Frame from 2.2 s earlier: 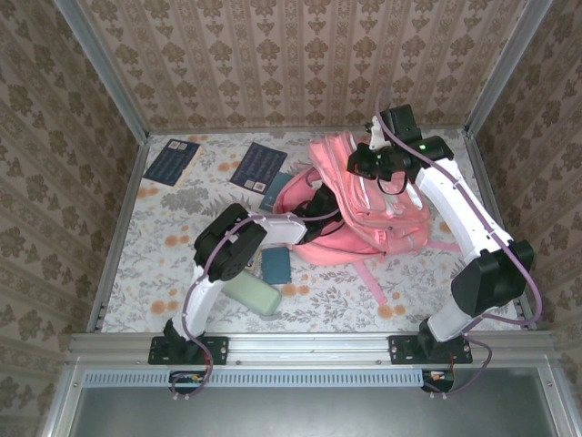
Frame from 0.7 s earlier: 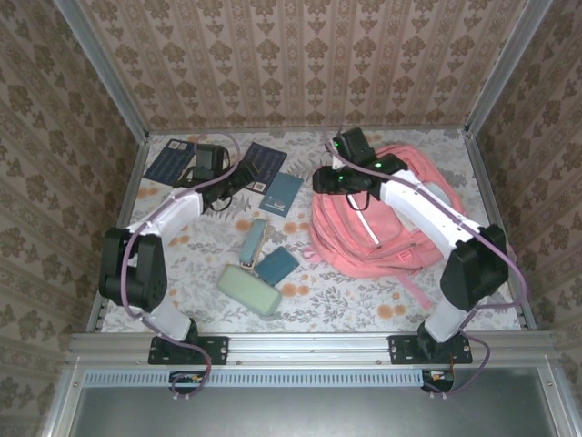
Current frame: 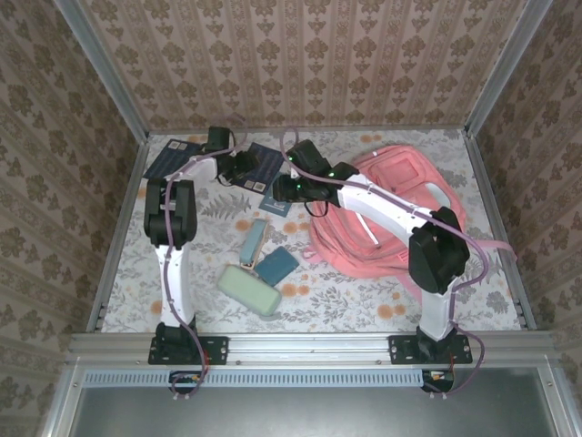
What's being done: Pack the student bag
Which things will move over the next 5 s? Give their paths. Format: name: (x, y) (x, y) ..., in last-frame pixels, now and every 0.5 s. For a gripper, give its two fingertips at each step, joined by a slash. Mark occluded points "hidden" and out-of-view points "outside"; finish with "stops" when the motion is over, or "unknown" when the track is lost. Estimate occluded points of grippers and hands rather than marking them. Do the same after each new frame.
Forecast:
navy book with QR codes: (258, 168) (246, 195) (242, 206) (242, 207) (242, 207) (242, 206) (243, 206) (240, 202) (243, 180) (249, 160) (254, 156)
small teal book: (281, 194) (284, 195) (285, 196) (285, 197) (286, 197) (288, 197) (292, 198) stops
robot's left gripper: (245, 172)/(255, 165) (233, 206)/(244, 198) (222, 214)/(234, 203) (221, 223)/(229, 215) (223, 221)/(226, 218) (223, 220)/(227, 217) (224, 219)/(228, 216) (224, 218)/(228, 216) (220, 213)/(233, 199) (227, 182)/(233, 164) (243, 165)/(244, 160)
robot's right gripper: (278, 192)/(289, 192) (270, 193)/(281, 193) (253, 201)/(264, 201) (251, 197)/(261, 195) (250, 201)/(260, 200) (257, 206)/(268, 204) (254, 208)/(264, 208) (241, 209)/(244, 210) (246, 194)/(248, 195) (256, 162)/(257, 163) (258, 165)/(259, 167)

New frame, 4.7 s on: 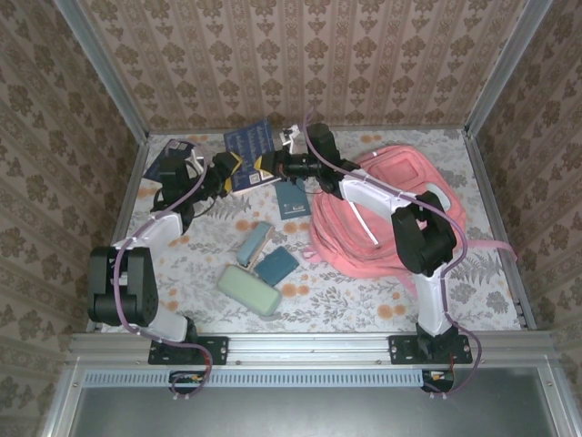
pink backpack: (387, 211) (387, 211) (387, 211) (387, 211) (386, 210) (381, 207) (376, 204) stops
navy book with QR codes: (252, 157) (255, 155) (262, 159) (267, 168) (276, 175) (301, 186) (326, 197) hidden hidden hidden hidden
robot's left gripper: (236, 175)/(240, 160) (245, 160)/(245, 159) (248, 163)/(248, 162) (252, 170)/(252, 169) (251, 175)/(252, 173) (265, 184)/(266, 183) (310, 202)/(311, 201) (357, 197)/(359, 196) (367, 204)/(378, 196) (323, 207)/(342, 195) (227, 178)/(247, 162)
robot's right gripper: (256, 166)/(257, 167) (261, 167)/(266, 172) (317, 195)/(331, 194) (342, 229)/(357, 222) (349, 229)/(349, 229) (351, 194)/(351, 194) (361, 182)/(361, 182) (364, 175)/(364, 175) (364, 173)/(364, 173) (361, 179)/(361, 179) (345, 201)/(358, 204)

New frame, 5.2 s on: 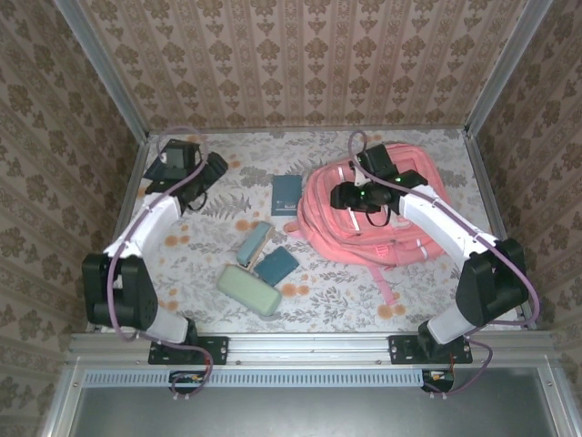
navy book with QR codes: (172, 162) (173, 163) (174, 164) (200, 190) (240, 203) (248, 205) (248, 207) (248, 210) (246, 211) (246, 209) (246, 205)
robot's left gripper: (201, 183)/(219, 165) (169, 172)/(183, 153) (175, 172)/(187, 156) (197, 201)/(208, 182) (257, 213)/(268, 193) (226, 197)/(239, 178) (231, 213)/(245, 198) (224, 222)/(240, 207) (225, 225)/(241, 214) (232, 223)/(244, 211) (243, 213)/(250, 204)
robot's right gripper: (334, 202)/(351, 204) (307, 197)/(338, 199) (299, 203)/(330, 203) (295, 203)/(326, 201) (289, 201)/(320, 198) (273, 201)/(292, 201) (264, 216)/(281, 218) (260, 218)/(272, 219) (263, 218)/(270, 219) (269, 214)/(272, 214) (262, 218)/(265, 218)

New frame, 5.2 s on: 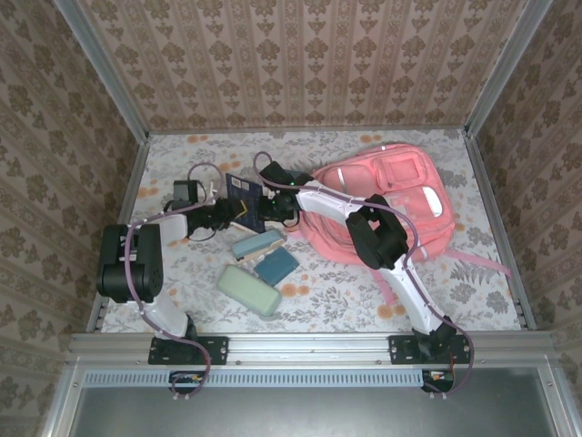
pink backpack: (376, 204) (376, 204) (376, 204) (376, 204) (372, 204) (369, 204) (359, 204) (359, 206) (359, 206) (361, 206) (372, 210)
navy book with QR codes: (246, 203) (245, 197) (243, 184) (247, 183) (262, 195) (290, 202) (323, 199) hidden hidden hidden hidden
robot's left gripper: (243, 214)/(247, 209) (241, 207)/(242, 206) (239, 197)/(241, 195) (244, 196)/(245, 195) (258, 207)/(260, 206) (288, 215)/(290, 214) (332, 213)/(334, 212) (345, 203)/(346, 202) (362, 213)/(367, 210) (338, 218)/(360, 209) (286, 202)/(308, 192)
robot's right gripper: (261, 219)/(267, 219) (266, 200)/(281, 198) (323, 206)/(343, 202) (335, 208)/(337, 207) (347, 188)/(347, 188) (350, 175)/(350, 175) (355, 172)/(355, 172) (355, 174)/(355, 174) (356, 174)/(356, 174) (358, 175)/(358, 175) (363, 186)/(366, 187)

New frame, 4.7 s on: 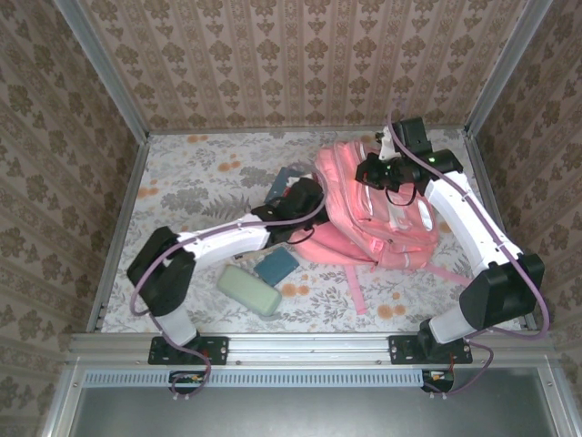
pink backpack: (362, 207) (375, 211) (384, 212) (389, 212) stops
robot's left gripper: (320, 212)/(343, 203) (269, 200)/(291, 189) (252, 198)/(272, 188) (263, 192)/(279, 183) (266, 207)/(280, 198) (257, 193)/(272, 184) (260, 195)/(275, 187) (265, 195)/(276, 186) (266, 200)/(275, 192) (267, 195)/(275, 188) (269, 196)/(270, 195)
robot's right gripper: (358, 177)/(358, 177) (364, 188)/(375, 190) (310, 189)/(326, 189) (295, 196)/(309, 200) (294, 196)/(305, 200) (296, 194)/(307, 198) (292, 189)/(301, 193) (286, 185)/(293, 189) stops

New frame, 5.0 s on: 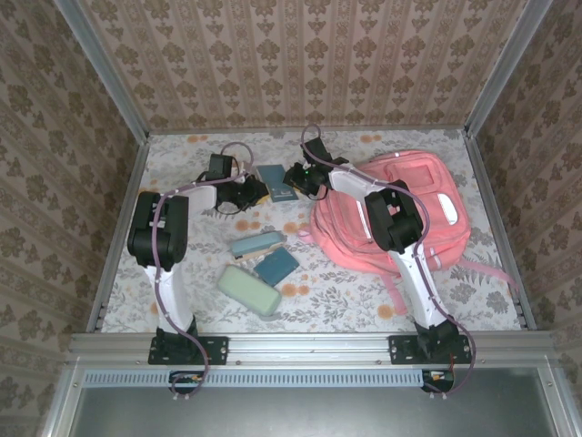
small teal book: (277, 183) (276, 183) (276, 183) (276, 185) (276, 188) (277, 190) (277, 194) stops
robot's left gripper: (269, 196)/(270, 195) (269, 194)/(269, 194) (267, 188)/(267, 188) (263, 193)/(263, 193) (263, 191)/(263, 191) (263, 190)/(263, 190) (263, 191)/(263, 191) (262, 192)/(264, 190) (252, 203)/(264, 194) (256, 198)/(267, 191) (261, 191)/(267, 187)
robot's right gripper: (285, 184)/(292, 188) (284, 184)/(293, 189) (281, 183)/(294, 191) (281, 186)/(290, 194) (281, 188)/(286, 194) (281, 189)/(290, 198) (286, 191)/(294, 200) (281, 188)/(289, 197) (287, 190)/(298, 197) (289, 184)/(301, 189) (283, 178)/(294, 184)

